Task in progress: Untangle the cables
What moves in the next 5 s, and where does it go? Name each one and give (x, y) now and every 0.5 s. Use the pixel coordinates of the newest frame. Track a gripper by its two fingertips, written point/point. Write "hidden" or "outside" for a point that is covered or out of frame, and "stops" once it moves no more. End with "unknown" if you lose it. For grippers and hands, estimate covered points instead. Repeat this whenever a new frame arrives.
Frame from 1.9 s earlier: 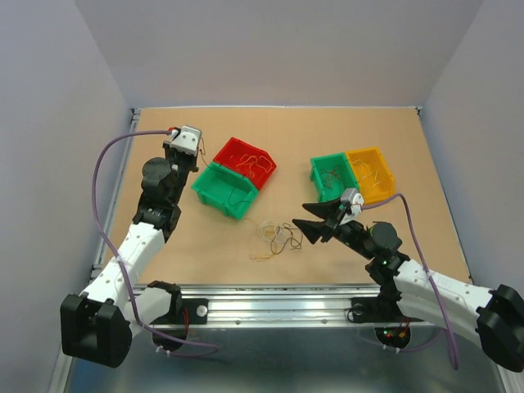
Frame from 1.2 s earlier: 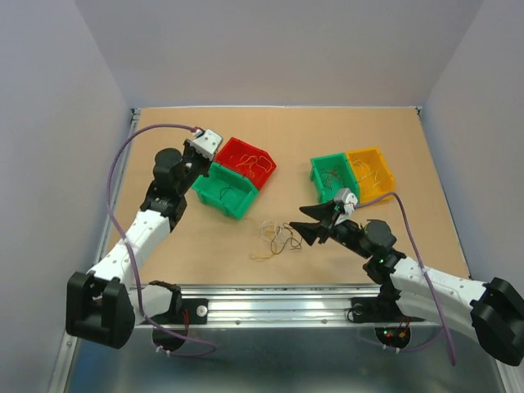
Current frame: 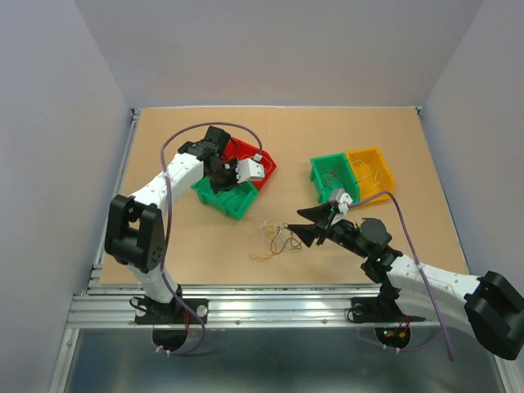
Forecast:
dark brown cable: (287, 238) (287, 238) (287, 238) (287, 238) (287, 238) (287, 238) (286, 238) (286, 238) (288, 235) (313, 240) (314, 246)
white cable: (273, 233) (273, 233) (273, 233) (273, 233) (273, 233) (273, 233) (273, 233) (273, 233) (274, 233) (304, 241) (310, 249)
yellow cable: (267, 242) (267, 242) (267, 242) (267, 242) (267, 242) (267, 242) (267, 242) (267, 242) (268, 242) (298, 250) (305, 258)
robot's left gripper: (230, 191)/(230, 191) (233, 196)/(233, 196) (235, 201)/(235, 201) (236, 189)/(235, 199) (238, 176)/(236, 198) (268, 193)/(271, 223) (261, 187)/(270, 213) (258, 182)/(268, 208) (257, 181)/(268, 207) (260, 185)/(269, 213) (280, 196)/(284, 226)
robot's right gripper: (287, 224)/(296, 211) (289, 222)/(298, 209) (290, 222)/(298, 208) (289, 222)/(298, 209) (288, 224)/(297, 210) (293, 217)/(308, 209) (299, 235)/(313, 231) (295, 232)/(306, 228) (301, 228)/(301, 228) (327, 211)/(327, 211) (313, 219)/(313, 219)

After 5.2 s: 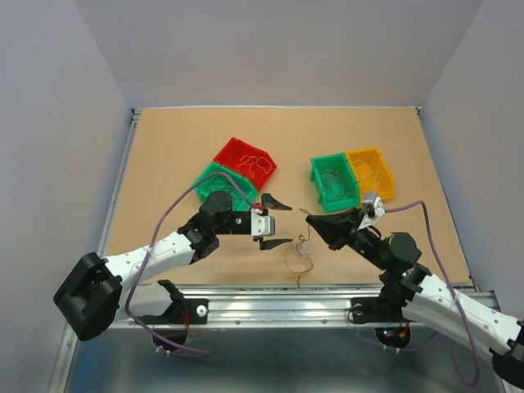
dark brown cable: (305, 247) (292, 248) (286, 247) (273, 240) (280, 240) (278, 246) (280, 228) (280, 168) (278, 166) (299, 173) (252, 178)
white cable: (301, 251) (290, 255) (283, 251) (266, 239) (273, 243) (275, 248) (278, 245) (271, 250) stops
yellow cable: (296, 260) (284, 262) (278, 258) (263, 247) (270, 250) (271, 255) (275, 253) (265, 249) stops
robot's left gripper: (292, 209)/(293, 238) (299, 232)/(298, 243) (294, 233)/(294, 233) (282, 221)/(282, 221) (283, 224)/(283, 224) (288, 233)/(288, 233) (289, 222)/(289, 222) (288, 122)/(288, 122) (286, 122)/(286, 122) (296, 136)/(296, 136) (237, 134)/(237, 134)
robot's right gripper: (305, 218)/(305, 218) (296, 214)/(296, 214) (294, 228)/(304, 209) (278, 240)/(283, 226) (276, 237)/(281, 221) (274, 237)/(278, 227) (267, 238)/(268, 236) (263, 238)/(264, 236) (278, 235)/(282, 224) (314, 209)/(324, 198) (314, 210)/(324, 201)

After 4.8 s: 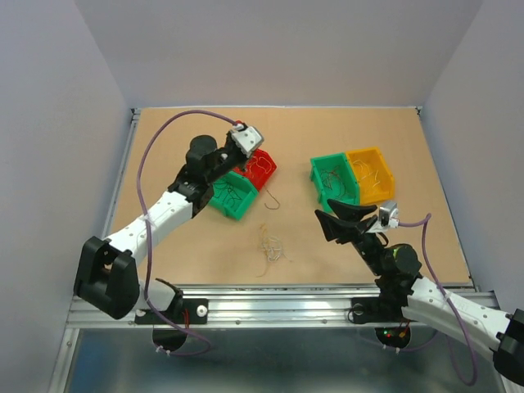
dark brown cable: (260, 178) (236, 180) (220, 185) (224, 190) (225, 192) (225, 195) (225, 193) stops
robot's left gripper: (261, 141)/(261, 141) (211, 140)/(211, 140) (198, 140)/(198, 140) (216, 170)/(216, 170) (218, 186)/(218, 186) (220, 192)/(220, 192) (228, 171)/(218, 193) (225, 178)/(217, 195) (238, 162)/(238, 165) (249, 164)/(259, 178) (232, 155)/(254, 177)
robot's right gripper: (315, 209)/(326, 200) (313, 211)/(323, 202) (313, 211)/(323, 202) (312, 212)/(323, 202) (310, 213)/(320, 204) (308, 214)/(318, 205) (308, 214)/(318, 205) (308, 214)/(317, 205) (280, 216)/(290, 207) (271, 251)/(278, 240) (269, 244)/(269, 244)

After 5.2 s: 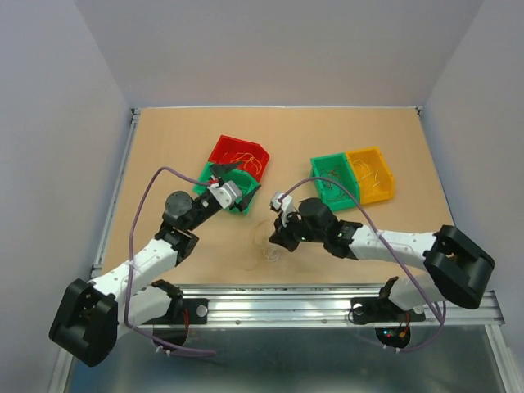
white cable: (273, 248) (284, 234) (300, 230) (305, 217) (328, 177) (372, 132) (389, 91) (415, 66) (391, 144) (374, 150) (378, 149)
yellow cable: (261, 245) (268, 250) (295, 245) (301, 236) (307, 229) (311, 230) (312, 230) (310, 225) (300, 199) (296, 197) (293, 196)
robot's left gripper: (243, 161)/(260, 184) (268, 190)/(273, 218) (289, 219)/(286, 246) (313, 232)/(312, 246) (313, 236)/(312, 241) (311, 240)/(310, 244) (309, 244)/(309, 244) (307, 245)/(307, 245) (301, 211)/(301, 211) (296, 212)/(296, 212) (295, 212)/(295, 212)
robot's right gripper: (268, 240)/(268, 240) (295, 222)/(295, 222) (312, 214)/(312, 214) (306, 208)/(306, 208) (351, 146)/(351, 146) (409, 68)/(409, 68) (438, 10)/(438, 10) outside (432, 41)/(432, 41) (417, 52)/(417, 52) (410, 67)/(410, 67)

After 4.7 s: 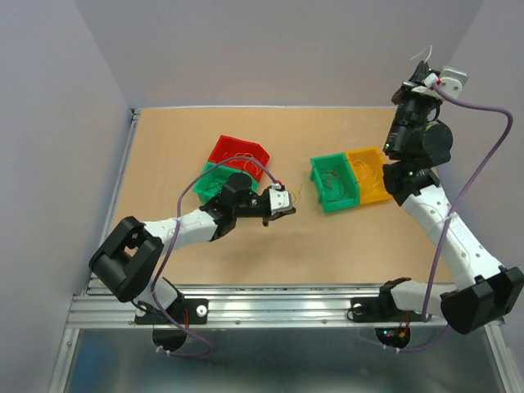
white cable: (382, 150) (375, 148) (373, 154) (372, 162) (370, 171) (368, 172) (365, 173) stops
yellow cable: (294, 196) (293, 196) (293, 196) (292, 196) (290, 189) (287, 175) (284, 167) (279, 157) (279, 162) (284, 179) (286, 188)
robot's left gripper: (296, 211)/(296, 211) (295, 212)/(295, 212) (295, 212)/(295, 212) (294, 212)/(294, 212) (292, 210)/(292, 210) (285, 193)/(285, 193) (278, 190)/(278, 190) (265, 169)/(265, 169) (270, 187)/(270, 187) (275, 204)/(275, 204) (276, 216)/(276, 216)
robot's right gripper: (423, 58)/(423, 58) (401, 76)/(401, 76) (391, 104)/(391, 104) (392, 130)/(392, 130) (379, 166)/(379, 166) (365, 168)/(365, 168) (362, 173)/(362, 173) (359, 161)/(369, 166) (325, 165)/(345, 166) (289, 190)/(301, 172) (282, 192)/(285, 184)

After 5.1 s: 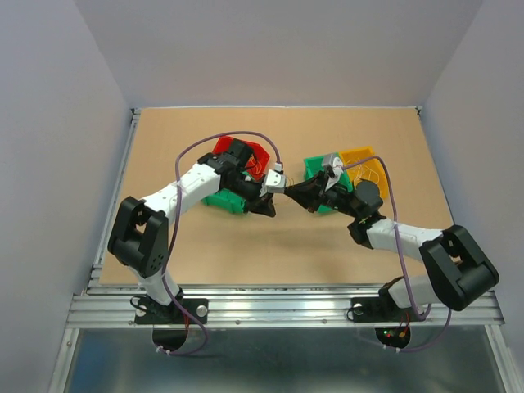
yellow cable: (286, 188) (281, 181) (276, 155) (271, 134) (257, 149) (245, 161) (244, 163) stops
robot's left gripper: (276, 216)/(276, 216) (276, 202)/(276, 202) (268, 188)/(268, 188) (255, 149)/(255, 149) (238, 150)/(238, 150) (226, 160)/(226, 160) (227, 156)/(223, 164) (227, 150)/(223, 159) (227, 138)/(219, 155) (230, 139)/(224, 153) (226, 145)/(224, 151)
robot's right gripper: (283, 189)/(283, 188) (276, 193)/(276, 193) (272, 192)/(278, 184) (285, 195)/(295, 186) (288, 198)/(298, 190) (290, 202)/(300, 194) (291, 203)/(301, 195) stops

